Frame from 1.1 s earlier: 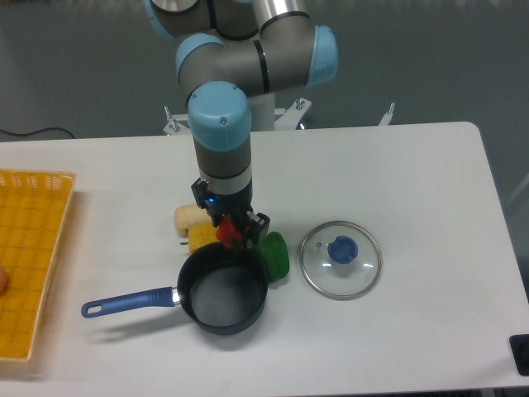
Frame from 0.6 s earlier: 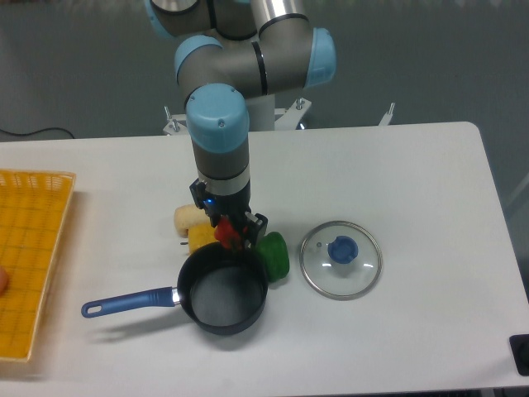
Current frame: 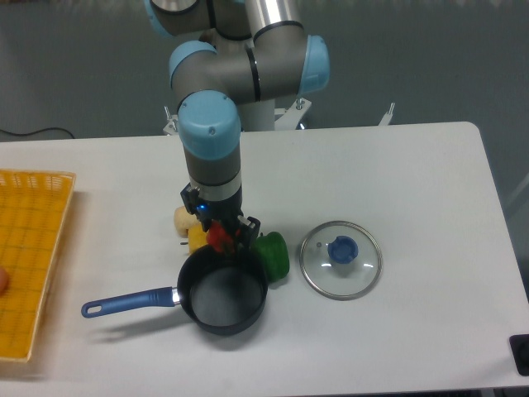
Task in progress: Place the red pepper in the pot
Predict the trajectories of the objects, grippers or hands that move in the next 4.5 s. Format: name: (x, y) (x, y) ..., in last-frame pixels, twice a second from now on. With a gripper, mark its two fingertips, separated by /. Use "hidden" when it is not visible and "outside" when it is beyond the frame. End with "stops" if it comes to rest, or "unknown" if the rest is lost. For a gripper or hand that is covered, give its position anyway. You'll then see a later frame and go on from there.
red pepper: (220, 238) (212, 253) (214, 276) (222, 288) (223, 291) (220, 292) (219, 293) (219, 296) stops
gripper: (235, 244)/(214, 231) (222, 256)/(200, 246) (227, 284)/(204, 275) (237, 295)/(214, 286) (237, 294)/(215, 285) (235, 295)/(212, 285) (234, 296)/(209, 285) (235, 296)/(209, 284) (238, 298)/(204, 283) (239, 300)/(200, 282)

